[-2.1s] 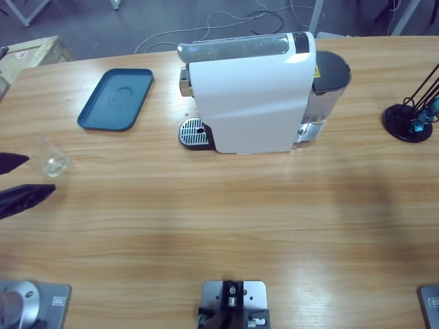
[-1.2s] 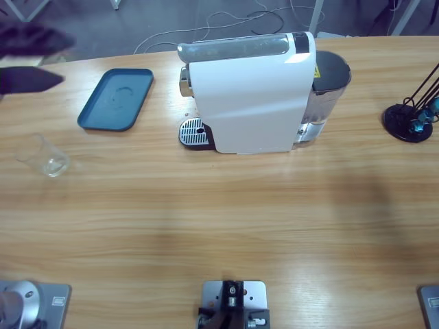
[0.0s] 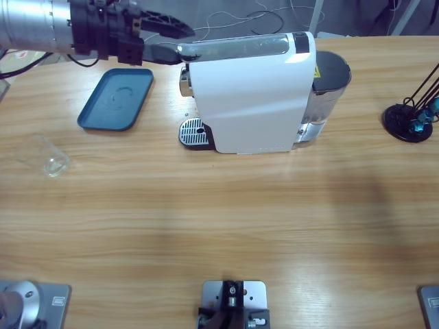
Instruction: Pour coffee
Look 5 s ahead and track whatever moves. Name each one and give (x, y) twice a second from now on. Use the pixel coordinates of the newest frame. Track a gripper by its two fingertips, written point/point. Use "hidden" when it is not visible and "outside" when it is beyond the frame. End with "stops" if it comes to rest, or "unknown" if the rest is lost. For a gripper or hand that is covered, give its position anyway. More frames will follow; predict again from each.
silver coffee machine lid: (233, 48) (233, 38) (283, 10) stops
blue coffee capsule: (435, 105) (435, 105) (435, 105) (435, 105) (435, 105) (435, 105) (435, 105) (435, 105) hidden hidden (209, 26)
left gripper: (195, 34)/(187, 58) (189, 26)/(181, 32) outside outside outside (61, 106)/(98, 140) (58, 109)/(95, 142) (57, 112)/(94, 145) (60, 122)/(96, 154) (54, 116)/(91, 149) (47, 107)/(84, 141)
right gripper: outside outside outside outside outside (429, 111)/(438, 97) (428, 110)/(438, 98) (428, 108)/(438, 99) outside outside (211, 39)/(217, 17)

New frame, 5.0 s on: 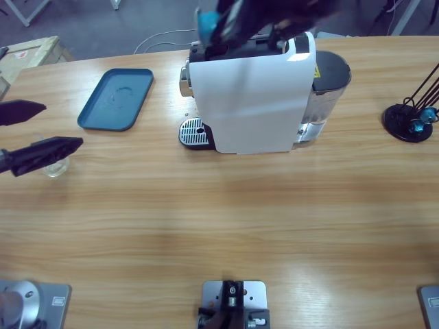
silver coffee machine lid: (283, 10) (283, 10) (283, 10) (283, 10) (283, 10) (283, 10) (282, 10) (270, 11) (248, 21) (231, 40) (233, 48)
blue coffee capsule: (209, 26) (208, 31) (207, 36) (207, 38) hidden hidden hidden hidden hidden hidden hidden
left gripper: (47, 107)/(84, 141) (47, 107)/(85, 141) (48, 108)/(86, 142) (49, 109)/(87, 143) (51, 112)/(88, 145) (53, 114)/(89, 147) (44, 108)/(82, 141) (37, 107)/(75, 140) (36, 111)/(73, 143) (33, 116)/(70, 148) (31, 117)/(68, 149)
right gripper: (211, 39)/(217, 17) (208, 45)/(215, 23) (206, 51)/(214, 29) (204, 54)/(208, 30) (203, 55)/(195, 25) (201, 55)/(182, 21) (318, 32)/(343, 0) outside outside (194, 43)/(199, 33) (200, 56)/(204, 45)

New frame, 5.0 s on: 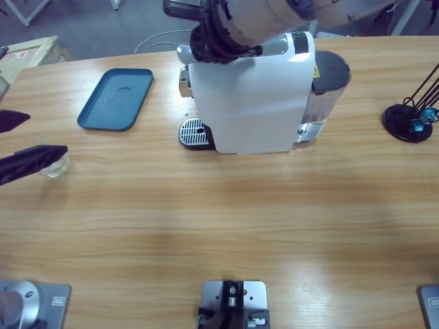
clear glass cup: (43, 155) (43, 155) (43, 155) (43, 155) (43, 155) (44, 154) (60, 143) (124, 118) (163, 116) (186, 116) (186, 117)
left gripper: (31, 117)/(68, 149) outside (19, 140)/(29, 144) (41, 143)/(52, 148) (51, 143)/(63, 150) (53, 143)/(63, 149) (65, 133)/(79, 142) (123, 102)/(143, 131) (165, 100)/(177, 128) (189, 99)/(200, 127) (163, 90)/(180, 121)
right gripper: (200, 56)/(204, 45) (273, 57)/(302, 17) (328, 84)/(401, 47) (333, 90)/(405, 54) (332, 93)/(404, 58) (331, 95)/(402, 60) (356, 95)/(425, 55) outside outside outside outside

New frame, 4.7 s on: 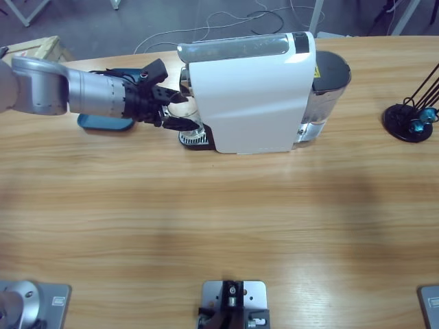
left gripper: (189, 100)/(200, 127) (146, 84)/(166, 118) (112, 104)/(141, 134) (106, 112)/(137, 141) (107, 115)/(138, 144) (108, 116)/(139, 145) (110, 118)/(141, 147) (111, 119)/(142, 148) (111, 119)/(142, 148) (111, 119)/(142, 147) (109, 116)/(139, 145)
right gripper: outside outside outside (305, 21)/(309, 16) (303, 29)/(307, 24) (301, 32)/(305, 27) (298, 34)/(302, 29) (295, 35)/(299, 30) (286, 35)/(291, 29) (281, 33)/(286, 28) (292, 20)/(297, 15)

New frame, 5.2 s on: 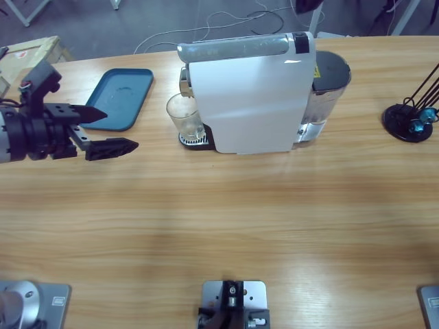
left gripper: (108, 115)/(139, 145) (100, 112)/(132, 142) (96, 113)/(128, 144) (91, 114)/(123, 146) (87, 114)/(118, 147) (87, 114)/(118, 147) (87, 114)/(118, 147) (88, 111)/(119, 145) (99, 97)/(127, 134) (132, 96)/(155, 131) (165, 95)/(184, 129)
right gripper: (297, 14)/(302, 8) (316, 20)/(321, 13) (336, 64)/(355, 45) (357, 108)/(388, 77) (378, 151)/(422, 110) (378, 151)/(422, 110) (378, 151)/(422, 110) (378, 153)/(422, 111) (374, 159)/(419, 118) (364, 167)/(407, 126) (354, 175)/(396, 134)

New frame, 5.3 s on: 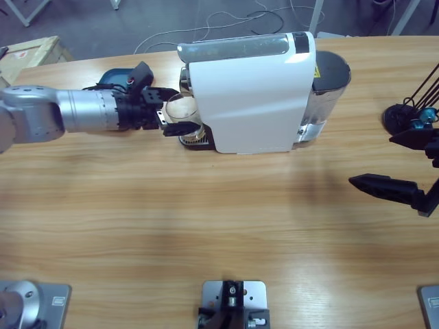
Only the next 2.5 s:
clear glass cup: (186, 117) (185, 117) (142, 94) (101, 72) (104, 78) (107, 84)
left gripper: (185, 95)/(202, 127) (185, 96)/(201, 122) (141, 79)/(156, 93) (93, 62)/(111, 66) (85, 64)/(106, 68) (77, 67)/(100, 71)
right gripper: (348, 180)/(389, 139) (348, 180)/(388, 140) (348, 180)/(388, 140) (351, 179)/(392, 139) (359, 178)/(402, 138) (368, 177)/(412, 137)

